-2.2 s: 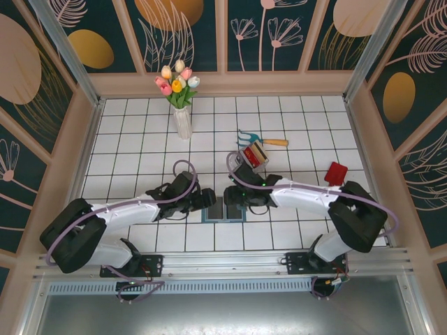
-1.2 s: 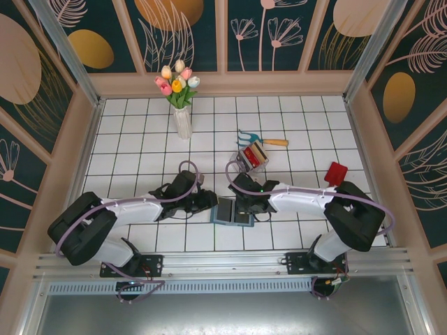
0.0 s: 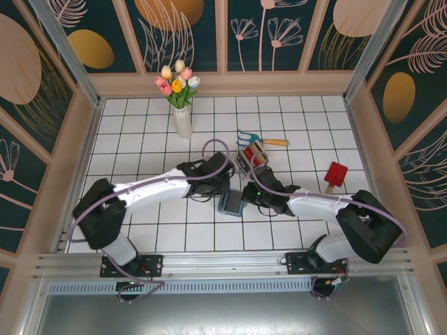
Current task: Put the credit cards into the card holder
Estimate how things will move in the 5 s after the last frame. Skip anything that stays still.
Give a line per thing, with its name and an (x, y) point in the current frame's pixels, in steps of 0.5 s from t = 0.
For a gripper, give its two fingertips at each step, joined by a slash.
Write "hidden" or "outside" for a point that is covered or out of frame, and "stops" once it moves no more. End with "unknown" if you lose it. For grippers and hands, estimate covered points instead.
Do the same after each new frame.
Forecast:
robot's left gripper: (222, 187)/(222, 187) (235, 196)/(244, 195) (212, 181)/(221, 179) (217, 196)/(227, 195) (224, 201)/(233, 199) (226, 201)/(232, 199) stops
robot's right gripper: (245, 193)/(246, 193) (253, 193)/(253, 193) (252, 191)/(252, 192) (250, 191)/(251, 191) (249, 191)/(250, 192) (237, 192)/(240, 193) (249, 179)/(252, 181) (248, 197)/(248, 197) (243, 199)/(243, 199) stops

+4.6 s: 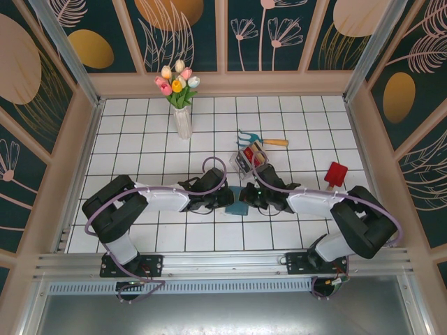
robot's left gripper: (228, 201)/(232, 200) (228, 200)/(231, 200) (225, 201)/(227, 200) (217, 202)/(221, 200) (215, 204)/(220, 203) (209, 201)/(220, 199) (212, 199)/(221, 197) (219, 197)/(226, 196) stops
robot's right gripper: (241, 198)/(241, 198) (240, 199)/(241, 199) (238, 199)/(238, 199) (233, 197)/(234, 197) (239, 188)/(241, 188) (240, 194)/(242, 194) (237, 195)/(238, 195) (236, 196)/(237, 196) (234, 196)/(235, 197) stops

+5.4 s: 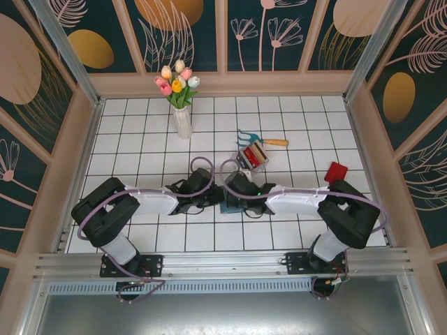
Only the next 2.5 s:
robot's left gripper: (220, 197)/(223, 196) (218, 198)/(225, 197) (165, 164)/(188, 155) (111, 164)/(136, 153) (111, 156)/(136, 149) unknown
robot's right gripper: (234, 196)/(234, 196) (240, 188)/(241, 188) (307, 143)/(328, 153) (305, 153)/(326, 157) (302, 150)/(326, 153) unknown

